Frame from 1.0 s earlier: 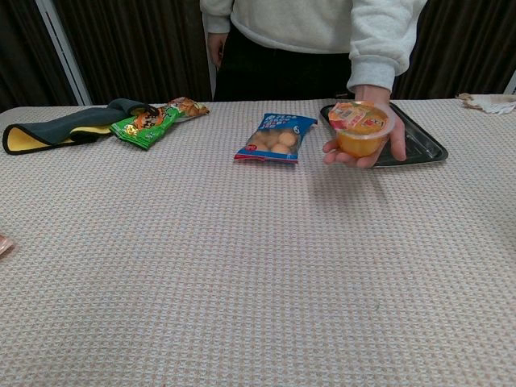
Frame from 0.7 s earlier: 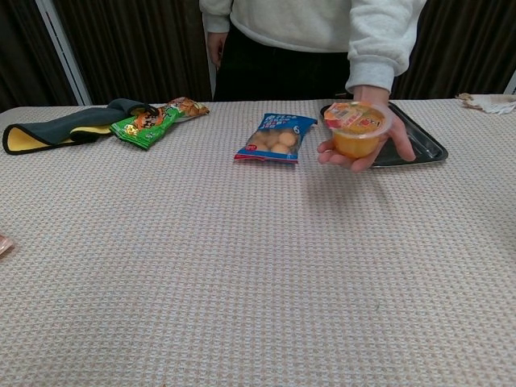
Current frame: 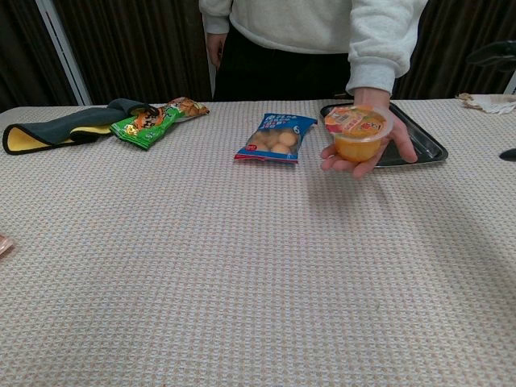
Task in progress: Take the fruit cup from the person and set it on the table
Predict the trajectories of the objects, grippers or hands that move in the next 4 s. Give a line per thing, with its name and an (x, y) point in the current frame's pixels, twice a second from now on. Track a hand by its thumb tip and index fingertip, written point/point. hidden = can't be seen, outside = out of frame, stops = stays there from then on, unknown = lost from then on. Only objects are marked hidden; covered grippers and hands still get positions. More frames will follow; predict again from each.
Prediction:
orange fruit cup: (358, 133) (361, 137) (360, 135) (356, 132) (362, 116) (433, 117) (508, 175) (486, 218) (465, 226)
robot hand: (500, 156)/(468, 60) (383, 135)/(359, 67) (357, 156)/(335, 95) (354, 153)/(340, 99) (357, 137)/(346, 87) (432, 141)/(417, 87) (510, 201)/(490, 144) (507, 236)/(485, 170) (514, 230)/(496, 149)
human hand on the right: (413, 161)/(356, 177) (414, 165)/(360, 181) (413, 166)/(357, 180) (406, 170)/(351, 178) (399, 173)/(345, 179) (405, 167)/(349, 184) (414, 159)/(360, 182) (417, 155)/(361, 178) (414, 155)/(357, 177)

